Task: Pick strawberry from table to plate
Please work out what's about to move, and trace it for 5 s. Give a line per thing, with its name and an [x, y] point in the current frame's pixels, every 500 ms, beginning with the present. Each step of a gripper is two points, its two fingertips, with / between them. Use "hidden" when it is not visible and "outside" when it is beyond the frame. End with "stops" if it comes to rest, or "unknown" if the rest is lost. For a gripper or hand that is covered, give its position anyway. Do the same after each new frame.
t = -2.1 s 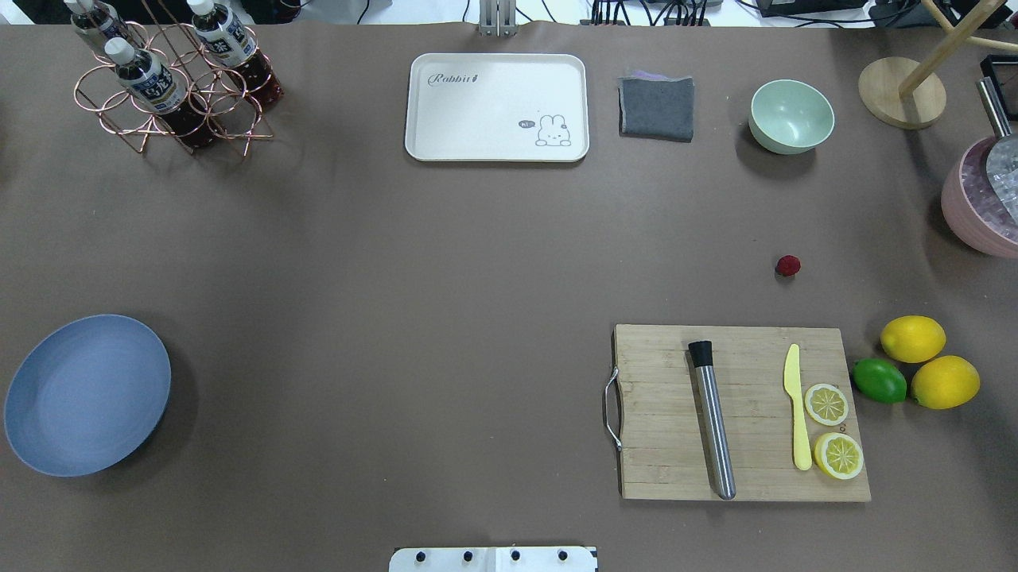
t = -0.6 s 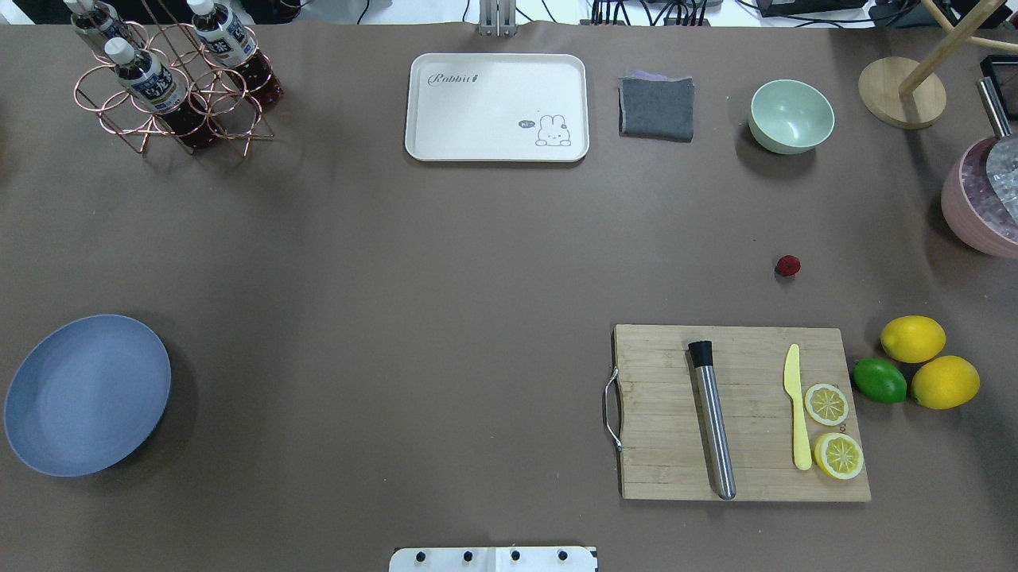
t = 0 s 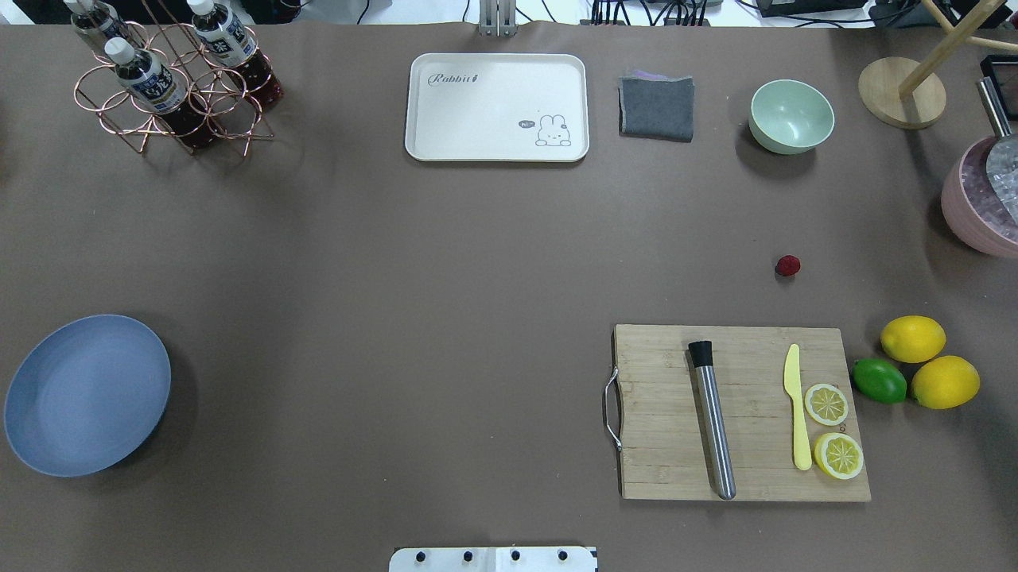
blue round plate: [87, 394] [87, 394] [87, 394] [87, 394] [87, 394] [87, 394] [87, 394] [87, 394] [93, 395] [104, 398] [170, 344]
robot's left gripper: outside outside outside outside/[29, 287] [6, 308]/[60, 314] [18, 325]/[63, 332] [12, 338]/[54, 347] [13, 357]/[47, 366] [19, 370]/[39, 375] [38, 372]/[41, 373] [96, 332]/[98, 332]
robot's right gripper: outside outside outside outside [1002, 245]/outside [995, 241]/outside [995, 239]/outside [995, 239]/outside [995, 240]/outside [989, 231]/outside [905, 206]/[964, 200]

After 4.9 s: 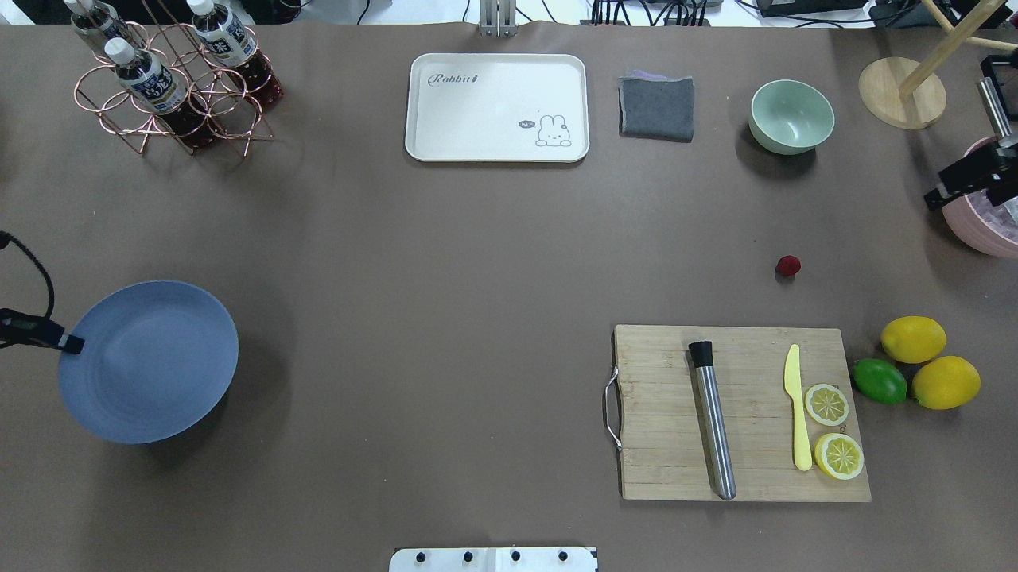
blue round plate: [148, 361] [253, 294] [382, 293] [423, 300] [459, 306] [467, 310] stops
small red strawberry: [787, 265] [787, 265] [787, 265] [787, 265] [787, 265] hidden hidden [567, 274] [491, 303] [472, 307] [472, 307]
robot's left gripper: [77, 346]/[80, 347] [181, 287]/[184, 287] [307, 296]/[310, 295] [364, 310]/[367, 309] [383, 310]/[385, 309] [393, 317]/[402, 315] [358, 299]/[405, 286] [253, 256]/[304, 249] [197, 239]/[248, 235] [190, 238]/[241, 233] [127, 204]/[179, 197]
robot's right gripper: [932, 207]/[990, 202] [825, 221]/[883, 212] [779, 249]/[833, 241] [774, 263]/[824, 255] [771, 271]/[815, 263] [775, 272]/[793, 269] [705, 243]/[724, 241] [534, 289]/[555, 290] [467, 313]/[488, 315] [456, 302]/[505, 308] [576, 235]/[638, 240]

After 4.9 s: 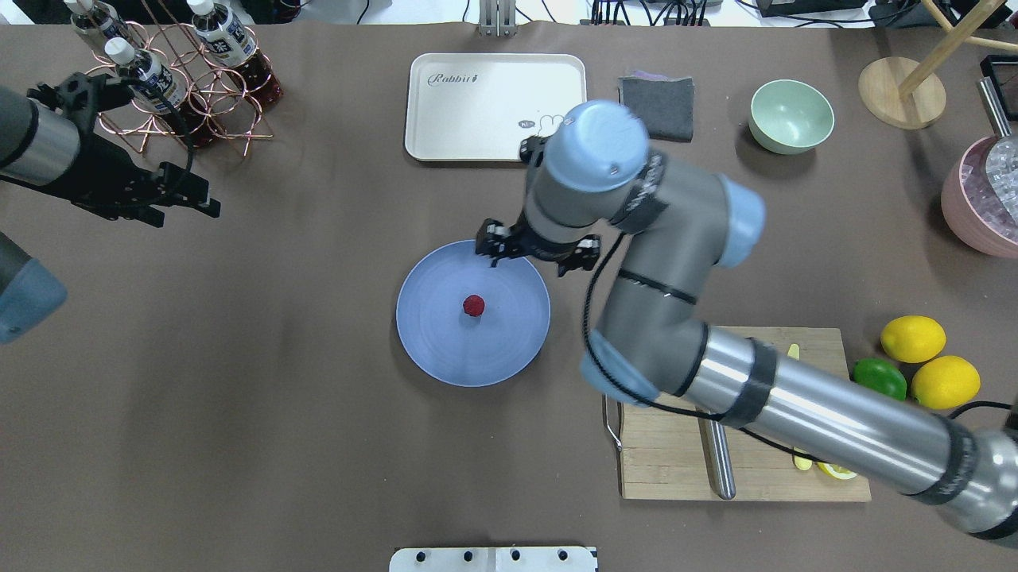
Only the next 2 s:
robot's left gripper: [149, 213]/[201, 205] outside/[48, 164] outside outside outside
robot's right gripper: [528, 251]/[589, 258] [806, 197]/[865, 193] outside outside outside

